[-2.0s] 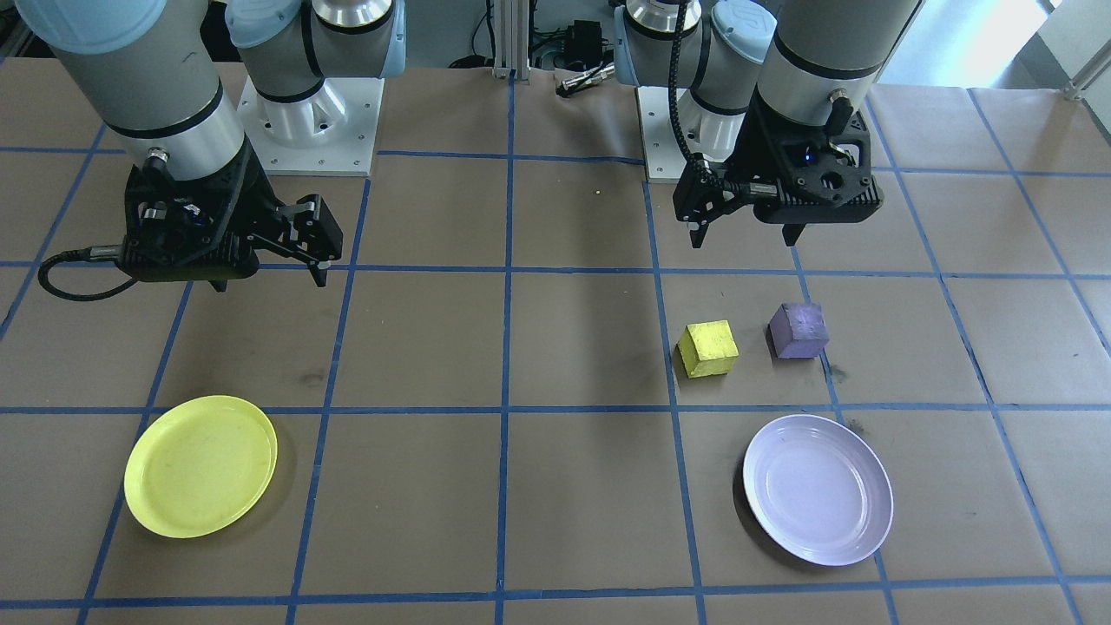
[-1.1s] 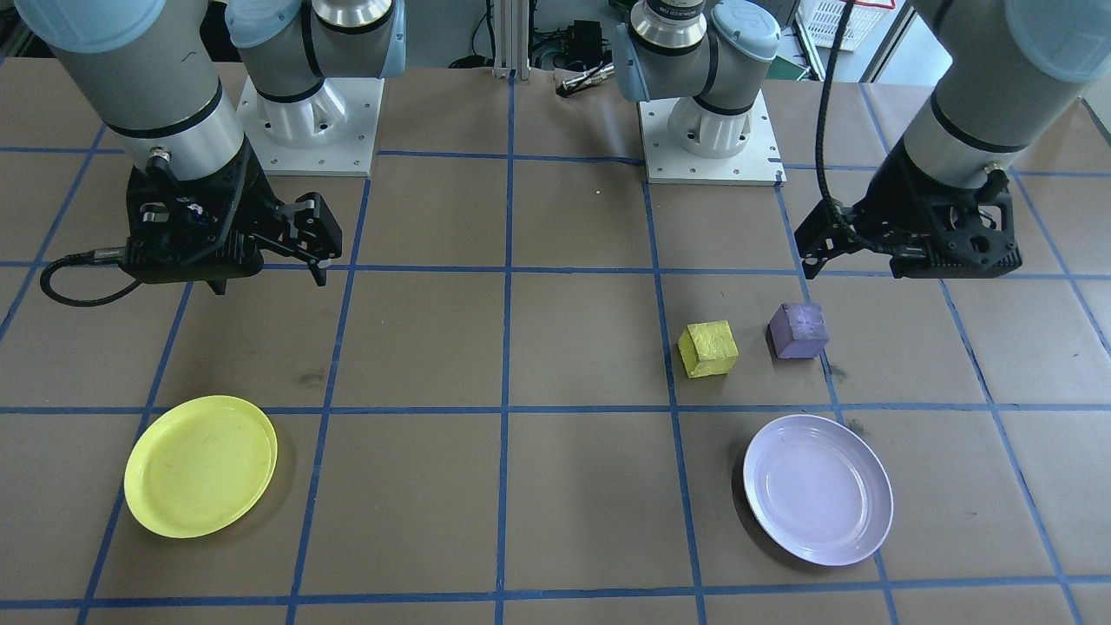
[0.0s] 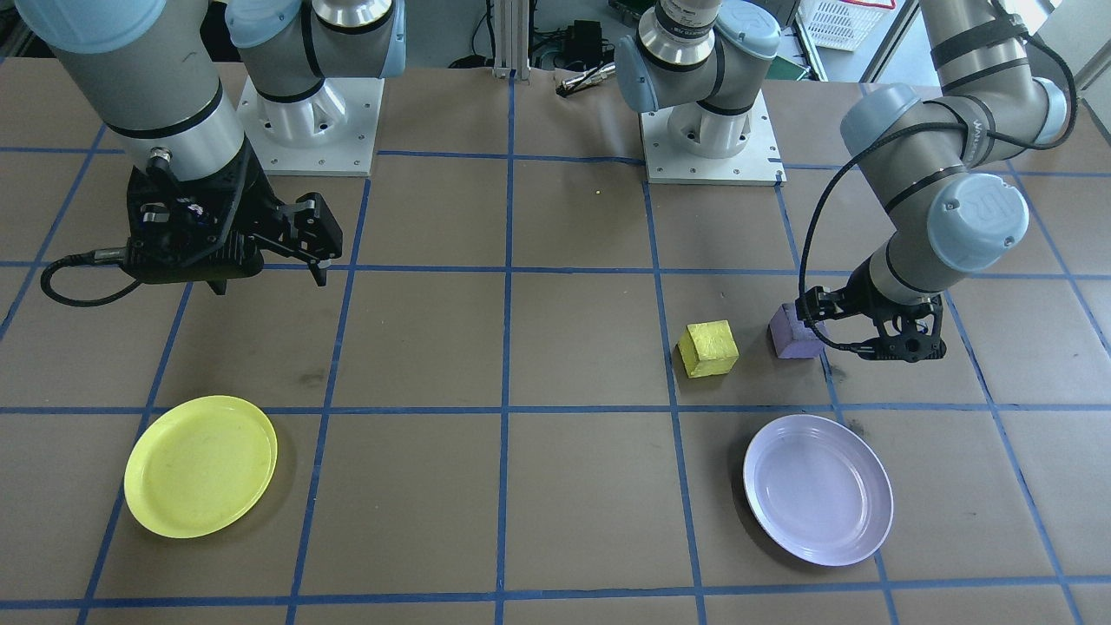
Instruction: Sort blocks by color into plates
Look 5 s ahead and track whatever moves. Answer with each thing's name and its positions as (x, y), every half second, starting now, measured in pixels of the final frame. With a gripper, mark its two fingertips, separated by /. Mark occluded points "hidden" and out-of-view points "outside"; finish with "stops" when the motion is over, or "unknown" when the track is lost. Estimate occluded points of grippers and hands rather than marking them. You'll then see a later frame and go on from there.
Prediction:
purple block: (799, 330) (799, 330) (799, 330) (799, 330) (803, 327) (809, 323) (815, 322) (832, 381) (849, 441) (847, 458) (840, 464)
robot's left gripper: (875, 321)/(811, 323) (841, 321)/(782, 321) (848, 323)/(792, 324) (849, 320)/(794, 322) (820, 320)/(797, 321) (805, 323)/(805, 323) (820, 311)/(820, 311) (874, 347)/(874, 347) (863, 432)/(863, 432) (853, 456)/(844, 456) (878, 459)/(818, 455)

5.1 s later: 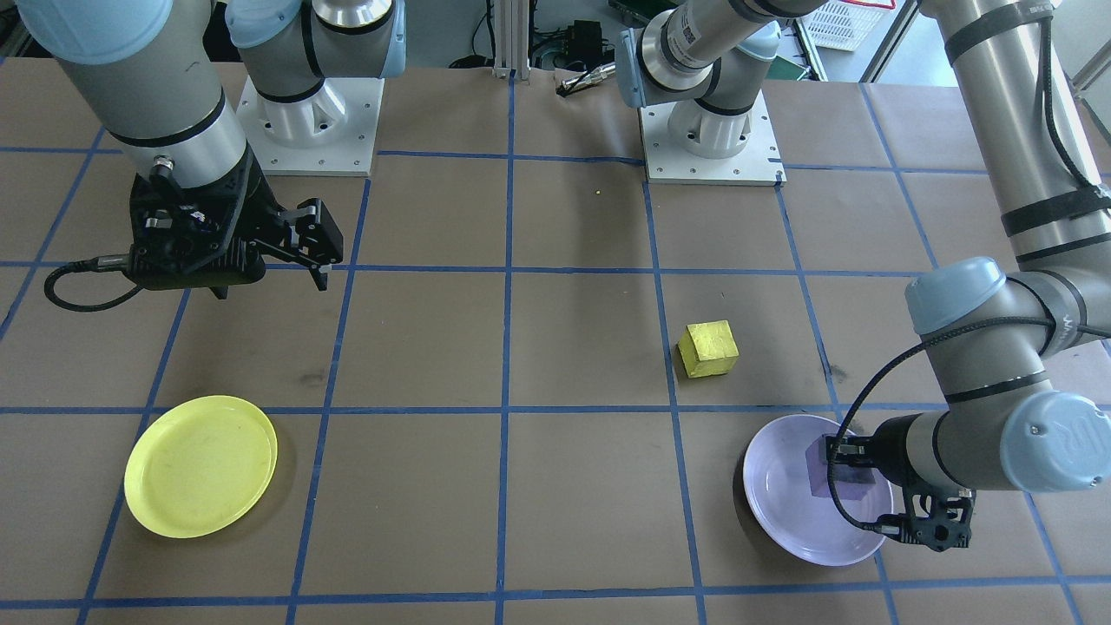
yellow block: (706, 347) (706, 347) (706, 347) (706, 347) (706, 347) (706, 347) (681, 344) (656, 341) (627, 338) (529, 322) (458, 314)
robot's left gripper: (879, 459)/(815, 455) (866, 458)/(802, 455) (873, 414)/(806, 421) (816, 353)/(756, 374) (764, 340)/(710, 358) (747, 329)/(692, 344) (716, 342)/(707, 343) (701, 341)/(701, 341) (623, 328)/(623, 328) (510, 302)/(510, 302) (466, 299)/(447, 299)
robot's right gripper: (320, 283)/(228, 291) (321, 283)/(229, 291) (321, 284)/(229, 292) (321, 285)/(229, 292) (321, 285)/(229, 293) (321, 285)/(229, 293) (321, 285)/(229, 293) (321, 285)/(229, 293) (321, 286)/(229, 293) (319, 285)/(228, 293) (298, 288)/(203, 291)

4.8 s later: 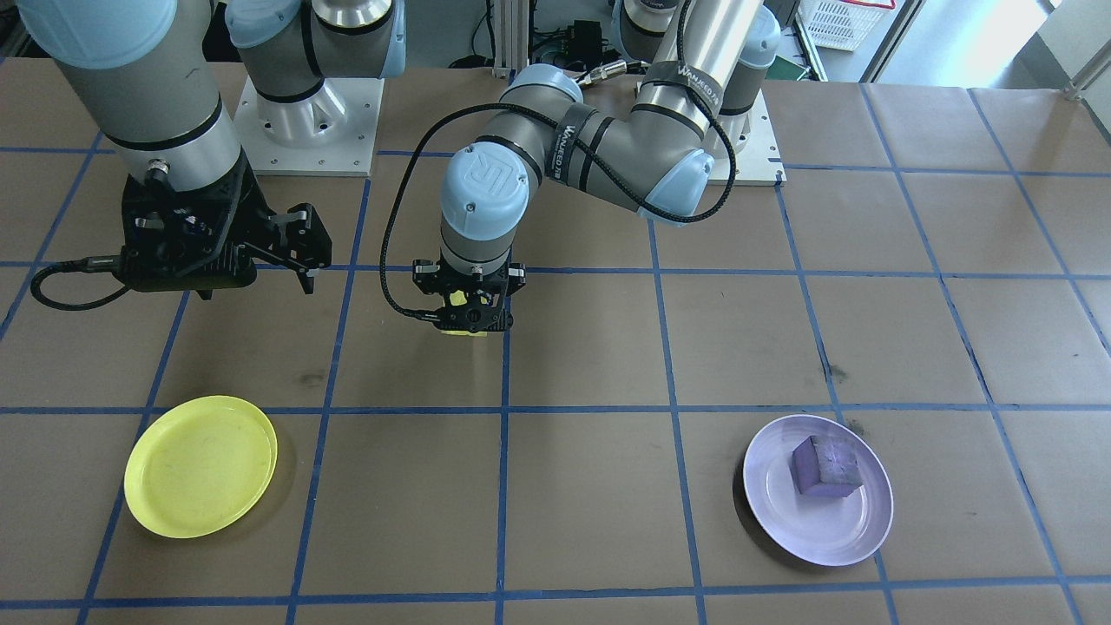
robot's left gripper: (467, 298)/(461, 298) (478, 305)/(420, 304) (471, 311)/(410, 312) (476, 307)/(412, 304) (575, 321)/(505, 312) (743, 274)/(666, 271) (820, 235)/(729, 236) (831, 216)/(735, 216) (827, 200)/(730, 198) (829, 192)/(732, 190) (827, 191)/(729, 189)
robot's right gripper: (305, 287)/(212, 292) (276, 290)/(181, 293) (260, 291)/(165, 296) (263, 293)/(169, 298) (284, 288)/(193, 294) (351, 290)/(268, 297) (437, 305)/(364, 312) (468, 326)/(404, 334) (477, 323)/(416, 331) (477, 315)/(419, 323) (460, 318)/(441, 320)

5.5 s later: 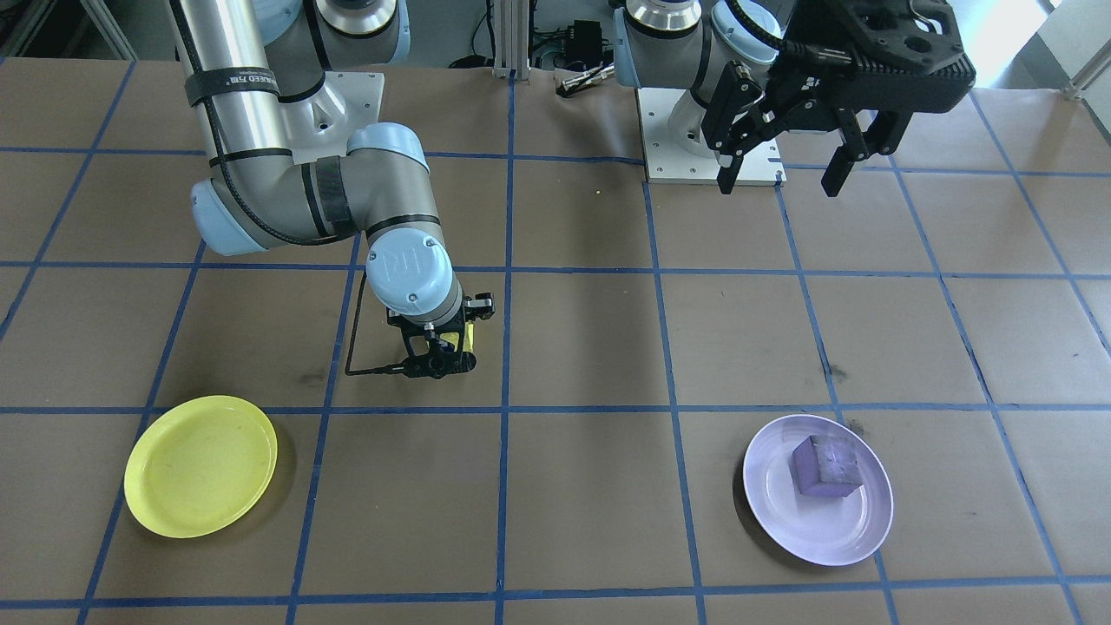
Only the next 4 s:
yellow block: (450, 328) (392, 369) (322, 405) (217, 429) (194, 442) (195, 453) (196, 463) stops
robot's right gripper: (451, 321)/(451, 321) (427, 351)/(427, 351) (299, 393)/(299, 393) (196, 411)/(196, 411) (242, 430)/(165, 430) (231, 426)/(150, 429) (235, 373)/(146, 375) (257, 286)/(168, 284) (277, 246)/(185, 245)

